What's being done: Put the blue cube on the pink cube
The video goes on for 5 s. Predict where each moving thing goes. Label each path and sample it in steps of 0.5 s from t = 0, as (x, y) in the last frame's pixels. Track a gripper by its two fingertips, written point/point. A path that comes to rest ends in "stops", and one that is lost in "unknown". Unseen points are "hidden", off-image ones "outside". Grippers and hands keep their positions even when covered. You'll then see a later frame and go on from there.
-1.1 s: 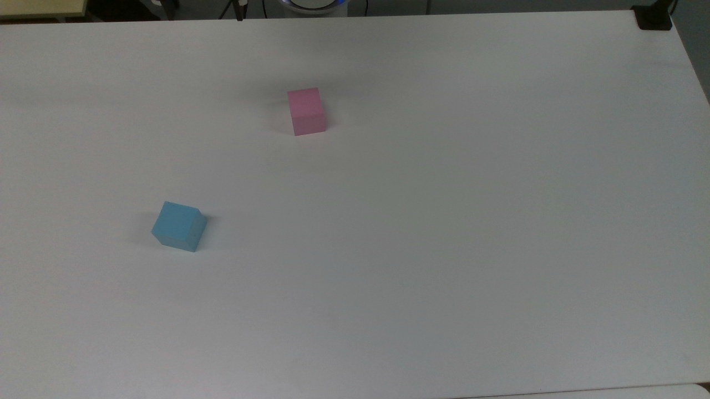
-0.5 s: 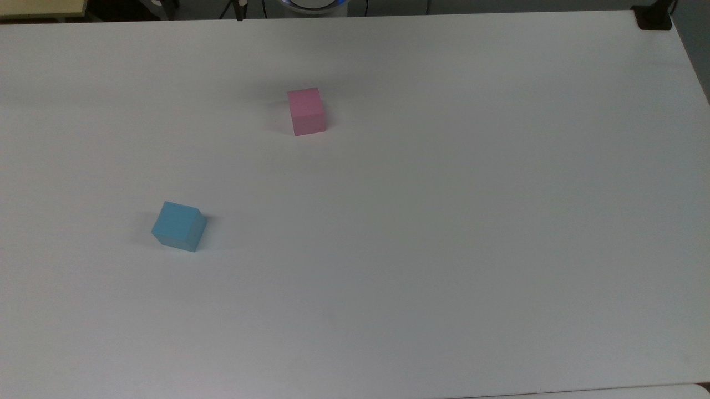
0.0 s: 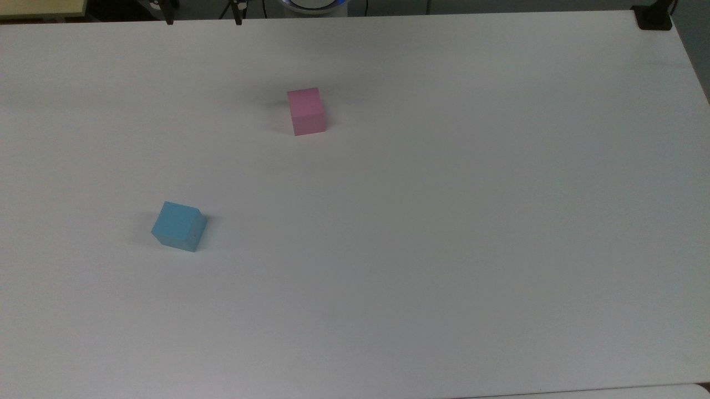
blue cube: (179, 226) (179, 226) (179, 226) (179, 226) (177, 229) (173, 239) (170, 242) (170, 242) (170, 242) (172, 245) (162, 230)
gripper: (173, 20)/(236, 20) (138, 47)/(200, 52) (116, 115)/(173, 124) (131, 177)/(184, 187) (144, 196)/(193, 208) (147, 211)/(196, 225) (143, 200)/(193, 214) (163, 210)/(212, 222) (158, 216)/(208, 228) (156, 231)/(203, 243) (150, 239)/(180, 247)

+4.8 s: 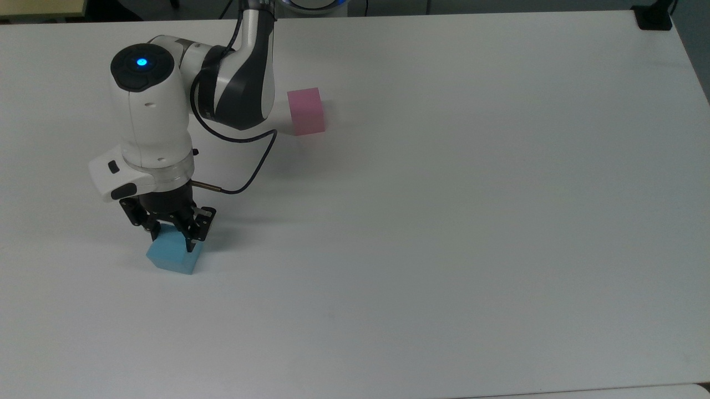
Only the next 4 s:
blue cube: (175, 249) (148, 189) (236, 118) (281, 90) (292, 84) (303, 84) (301, 88) stops
gripper: (160, 241)/(190, 248) (126, 179)/(159, 187) (220, 109)/(254, 111) (265, 84)/(296, 83) (276, 80)/(305, 77) (288, 81)/(316, 76) (285, 81)/(320, 75) (278, 81)/(326, 73) (273, 69)/(322, 60)

